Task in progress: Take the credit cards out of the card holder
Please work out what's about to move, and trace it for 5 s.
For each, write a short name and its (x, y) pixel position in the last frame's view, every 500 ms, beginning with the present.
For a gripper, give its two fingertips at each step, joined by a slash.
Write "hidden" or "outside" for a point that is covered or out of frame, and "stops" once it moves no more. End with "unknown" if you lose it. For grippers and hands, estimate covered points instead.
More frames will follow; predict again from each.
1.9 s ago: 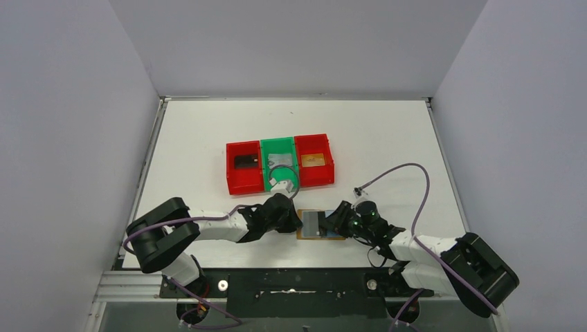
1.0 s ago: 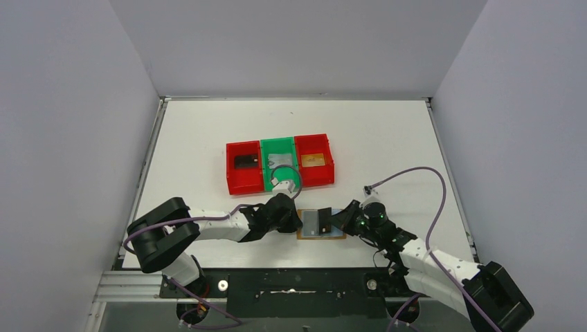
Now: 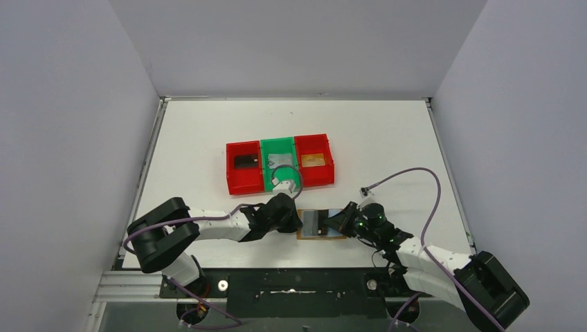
black credit card: (323, 222) (328, 213) (324, 198) (303, 183) (281, 160) hidden hidden hidden hidden hidden hidden
robot's left gripper: (302, 225)/(302, 225) (295, 228)/(296, 228) (270, 211)/(284, 211) (220, 192)/(240, 184) (183, 187)/(204, 174) (177, 189)/(198, 175) (171, 187)/(192, 172) stops
robot's right gripper: (325, 222)/(325, 222) (333, 214)/(333, 214) (328, 198)/(328, 198) (306, 183)/(306, 183) (288, 160)/(288, 160) (248, 155)/(248, 155) (239, 157)/(239, 157) (244, 159)/(244, 159) (246, 159)/(246, 158) (246, 164)/(247, 156) (244, 169)/(247, 154)

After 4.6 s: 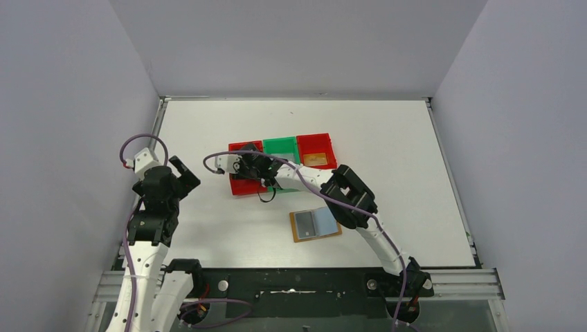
tan card holder: (316, 224) (316, 224) (316, 224) (316, 224) (316, 224) (313, 225) (309, 226) (304, 227) (297, 228) stops
robot's right gripper: (246, 166)/(247, 155) (244, 169)/(248, 153) (259, 154)/(280, 138) (290, 193)/(311, 193) (293, 217)/(313, 217) (295, 221)/(303, 220) (289, 221)/(295, 221) (286, 222)/(294, 223) (281, 225)/(289, 225) (282, 226)/(284, 225) (283, 223)/(283, 223)

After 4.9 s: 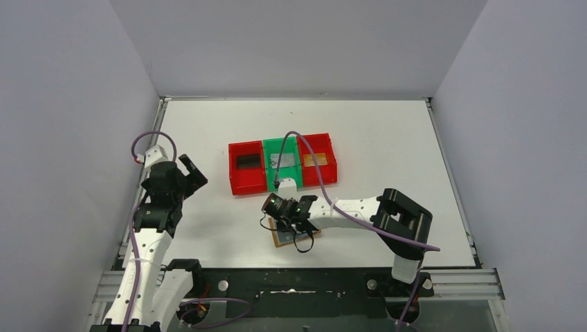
robot's left gripper: (177, 188)/(200, 173) (215, 186)/(233, 177) (269, 218)/(283, 215) (279, 221)/(288, 218) (286, 226)/(289, 225) (294, 221)/(295, 221) (309, 223)/(315, 223) (300, 214)/(310, 214) (277, 215)/(288, 213) (280, 215)/(291, 213) (298, 213)/(308, 212)
robot's right gripper: (282, 224)/(282, 224) (285, 211)/(285, 211) (288, 216)/(288, 216) (289, 216)/(289, 216) (290, 216)/(291, 216) (300, 206)/(309, 210) (327, 216)/(338, 222) (330, 209)/(339, 215) (312, 214)/(315, 215) (313, 221)/(317, 222) (321, 220)/(326, 222)

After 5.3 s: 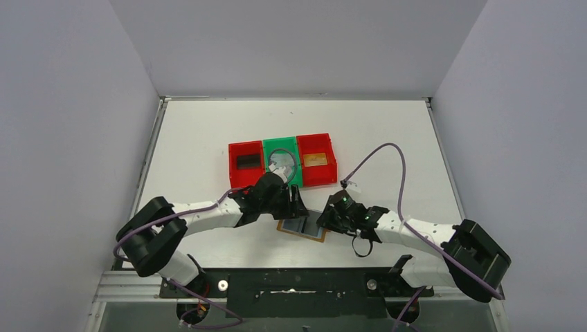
tan card holder: (303, 223) (299, 222) (295, 221) (293, 223) (293, 224) stops
black credit card: (313, 225) (309, 223) (304, 222) (302, 222) (299, 222) (298, 223) (298, 223) (295, 224) stops
robot's left gripper: (299, 215)/(309, 214) (297, 217)/(307, 216) (294, 221)/(304, 219) (295, 225)/(298, 224) (293, 226)/(293, 226) (294, 225)/(295, 225) (295, 227)/(296, 227) (292, 227)/(292, 227) stops
robot's right gripper: (318, 223)/(323, 224) (313, 221)/(315, 221) (311, 220)/(313, 220) (309, 219)/(311, 219) (309, 218)/(311, 219) (308, 218)/(309, 218) (306, 217)/(308, 217) (307, 217)/(308, 217) (307, 221)/(311, 222) (298, 224)/(299, 224) (299, 222)/(299, 222)

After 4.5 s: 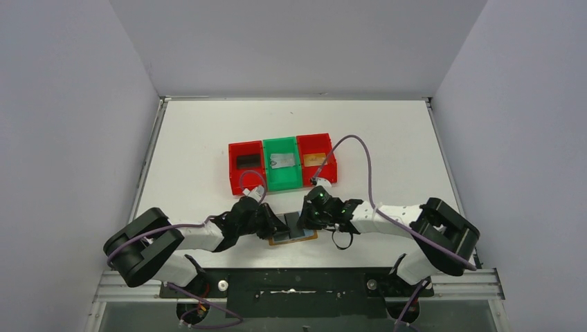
black credit card: (293, 226) (291, 225) (290, 225) (289, 225) (289, 225) (290, 225) (286, 225) (285, 225) (284, 225) (281, 225) (273, 221)
robot's left gripper: (290, 230)/(290, 230) (288, 229)/(288, 229) (285, 229)/(285, 229) (283, 229)/(284, 229) (287, 226)/(289, 225) (284, 226)/(284, 225) (280, 226)/(280, 226) (279, 226)/(279, 226) (279, 227)/(279, 227) (281, 228)/(282, 227) (273, 222)/(273, 222)

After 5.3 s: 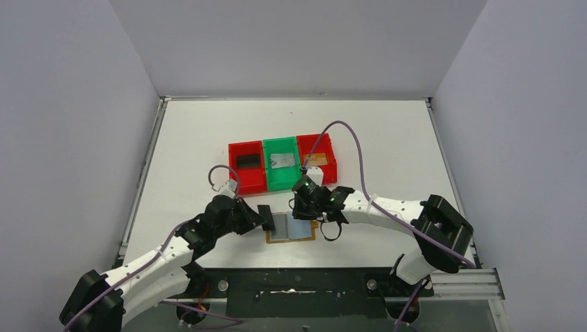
black credit card: (266, 217) (259, 214) (260, 214) (268, 205) (271, 203) (272, 203) (274, 198) (275, 179) (263, 165) hidden hidden
robot's left gripper: (266, 219)/(266, 219) (258, 216)/(258, 216) (260, 216)/(260, 216) (268, 207)/(268, 207) (271, 205)/(271, 205) (272, 205)/(272, 205) (268, 204)/(270, 204) (221, 185)/(238, 177) (176, 190)/(199, 175) (167, 190)/(189, 174) (166, 190)/(188, 174)
robot's right gripper: (293, 214)/(296, 214) (280, 223)/(283, 223) (294, 220)/(298, 220) (280, 197)/(293, 197) (277, 196)/(284, 195) (274, 197)/(276, 197) (276, 198)/(276, 198) (276, 168)/(276, 168) (253, 160)/(253, 160) (245, 155)/(245, 155) (245, 160)/(245, 160)

